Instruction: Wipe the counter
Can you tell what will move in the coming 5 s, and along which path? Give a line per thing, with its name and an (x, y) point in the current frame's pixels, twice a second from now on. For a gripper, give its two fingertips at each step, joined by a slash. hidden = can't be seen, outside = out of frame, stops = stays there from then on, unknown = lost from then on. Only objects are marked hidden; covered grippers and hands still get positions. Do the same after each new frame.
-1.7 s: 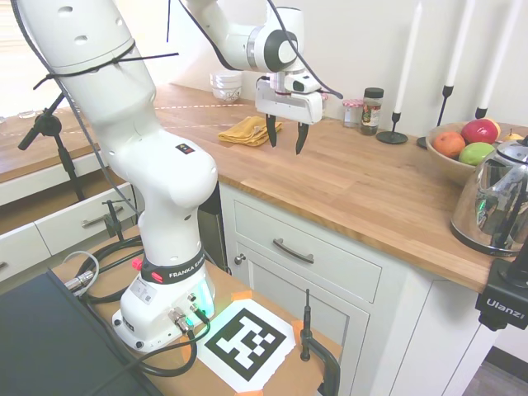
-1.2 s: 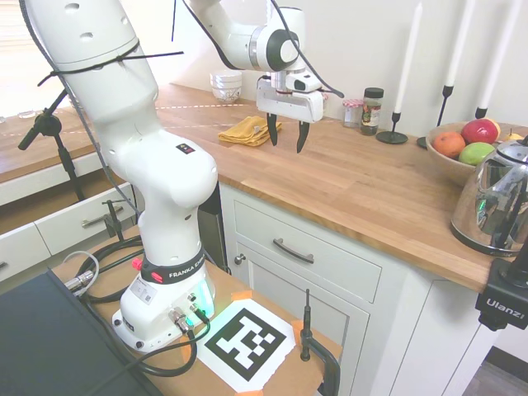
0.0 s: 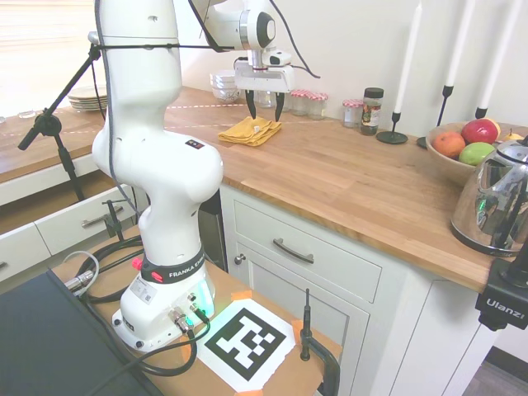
yellow cloth: (251, 131) (251, 131) (251, 131) (251, 131) (251, 131) (255, 132) (258, 133) (258, 133) (275, 138) (297, 144) (323, 152)
gripper: (277, 118)/(257, 115) (269, 115)/(249, 113) (265, 119)/(246, 118) (264, 127)/(245, 125) (264, 128)/(245, 127) (268, 128)/(251, 127) (265, 128)/(255, 127) (261, 128)/(258, 127) (268, 129)/(267, 128) (296, 137)/(294, 137) (330, 148)/(328, 148)

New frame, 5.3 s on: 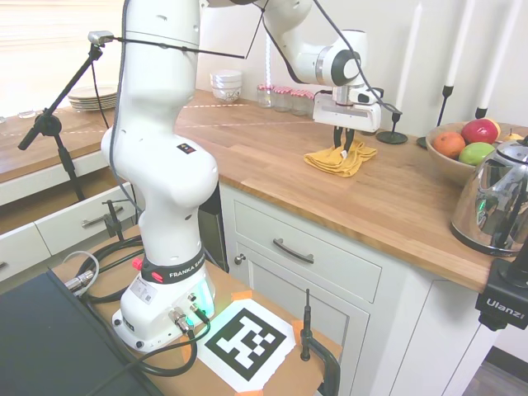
yellow cloth: (341, 158) (361, 168) (372, 177) (349, 167) (326, 158) (303, 149) (284, 142) (266, 136) (251, 130) stops
gripper: (343, 153)/(342, 153) (363, 164)/(361, 163) (373, 171)/(371, 170) (370, 170)/(368, 169) (335, 156)/(334, 156) (303, 144)/(302, 144) (279, 134)/(278, 134) (258, 127)/(257, 127) (254, 126)/(252, 126) (257, 126)/(252, 126) (261, 123)/(251, 123)

